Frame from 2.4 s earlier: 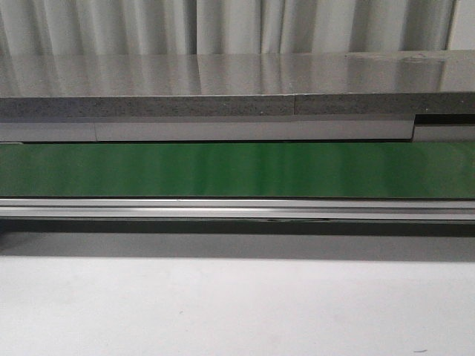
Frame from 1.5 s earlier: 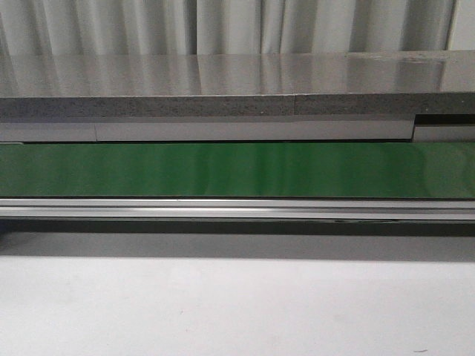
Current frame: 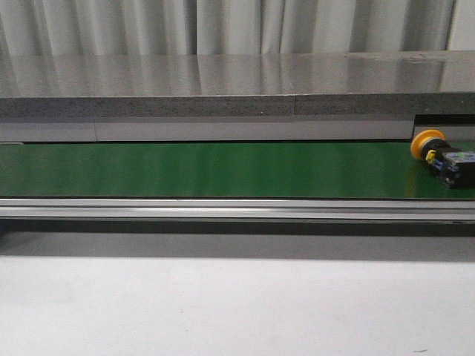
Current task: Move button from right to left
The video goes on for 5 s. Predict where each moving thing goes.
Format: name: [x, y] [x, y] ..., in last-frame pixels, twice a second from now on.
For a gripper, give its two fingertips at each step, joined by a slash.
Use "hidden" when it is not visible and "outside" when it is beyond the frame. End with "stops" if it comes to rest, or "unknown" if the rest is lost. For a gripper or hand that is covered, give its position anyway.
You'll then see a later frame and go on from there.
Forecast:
yellow push button with black body: [446, 159] [410, 159] [374, 159] [337, 159] [305, 159] [273, 159] [238, 159] [203, 159] [169, 159] [139, 159] [124, 158]
black gripper: outside outside outside outside outside outside outside [57, 79]/[135, 65] [64, 104]/[140, 95] [74, 143]/[145, 140] [87, 165]/[137, 163]

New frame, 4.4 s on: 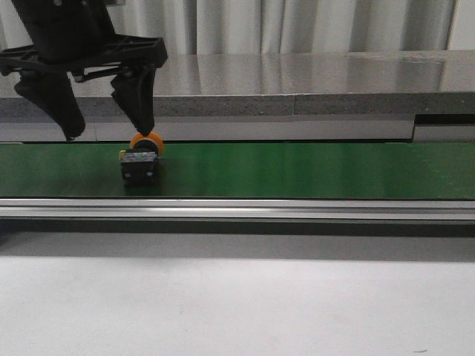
yellow push button with black body: [142, 159] [127, 158] [97, 145] [24, 96] hidden hidden hidden hidden hidden hidden hidden
black gripper: [72, 139]/[147, 135] [84, 161]/[139, 158] [76, 166]/[115, 164] [3, 119]/[45, 116] outside outside outside outside outside outside outside

